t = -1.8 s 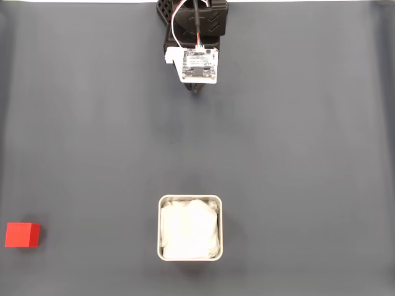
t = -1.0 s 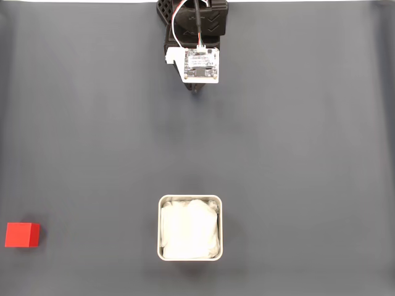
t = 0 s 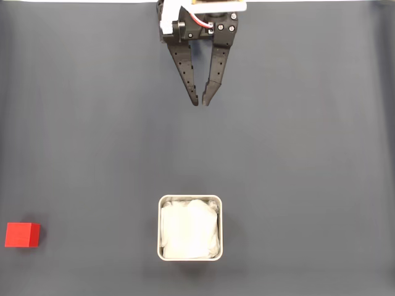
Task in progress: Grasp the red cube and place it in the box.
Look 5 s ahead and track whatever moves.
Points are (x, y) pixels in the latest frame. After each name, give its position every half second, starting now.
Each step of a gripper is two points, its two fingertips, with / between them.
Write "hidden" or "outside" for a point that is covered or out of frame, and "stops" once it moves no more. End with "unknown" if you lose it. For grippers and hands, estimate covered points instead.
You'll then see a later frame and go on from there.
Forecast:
black robot gripper: (196, 105)/(206, 105) (170, 119)/(179, 121) (136, 129)/(144, 133) (102, 149)/(110, 154) (72, 166)/(84, 175) (46, 180)/(65, 197) (28, 195)/(58, 222) (14, 208)/(49, 240) (3, 213)/(43, 247) (0, 218)/(40, 251) (0, 221)/(34, 258)

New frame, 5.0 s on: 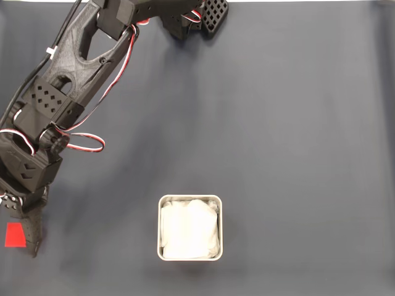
red cube: (22, 235) (22, 235) (22, 235) (23, 236) (25, 238) (27, 238) (29, 239) (31, 240) (32, 242) stops
black robot gripper: (0, 221)/(34, 258) (0, 223)/(38, 257) (0, 225)/(41, 258) (4, 229)/(46, 261) (7, 233)/(50, 264) (11, 234)/(57, 261) (14, 233)/(67, 254) (16, 233)/(60, 253) (19, 233)/(53, 252) (21, 232)/(50, 248) (22, 232)/(52, 248)

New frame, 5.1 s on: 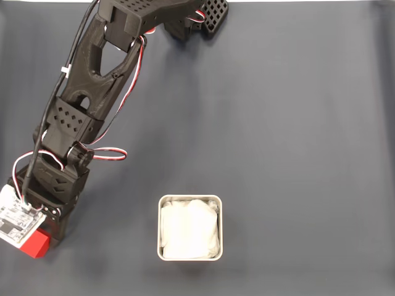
red cube: (35, 242) (47, 246) (66, 246) (110, 235) (154, 224) (188, 218) (199, 222) (198, 225) stops
black robot gripper: (22, 232)/(52, 249) (36, 236)/(67, 251) (55, 237)/(88, 250) (97, 228)/(130, 238) (139, 219)/(173, 226) (171, 215)/(205, 219) (182, 219)/(216, 222) (181, 222)/(215, 225) (177, 222)/(211, 225) (175, 222)/(223, 220) (174, 221)/(247, 212)

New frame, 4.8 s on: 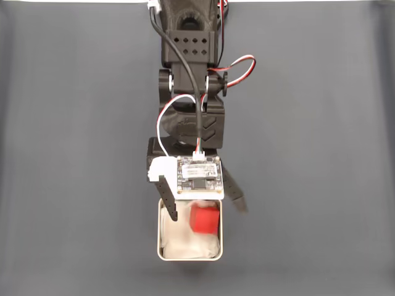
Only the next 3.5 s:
red cube: (204, 220) (186, 232) (182, 235) stops
black robot gripper: (175, 221)/(245, 212) (172, 222)/(250, 212) (172, 223)/(249, 213) (186, 198)/(208, 197) (189, 143)/(197, 144) (188, 93)/(196, 94) stops

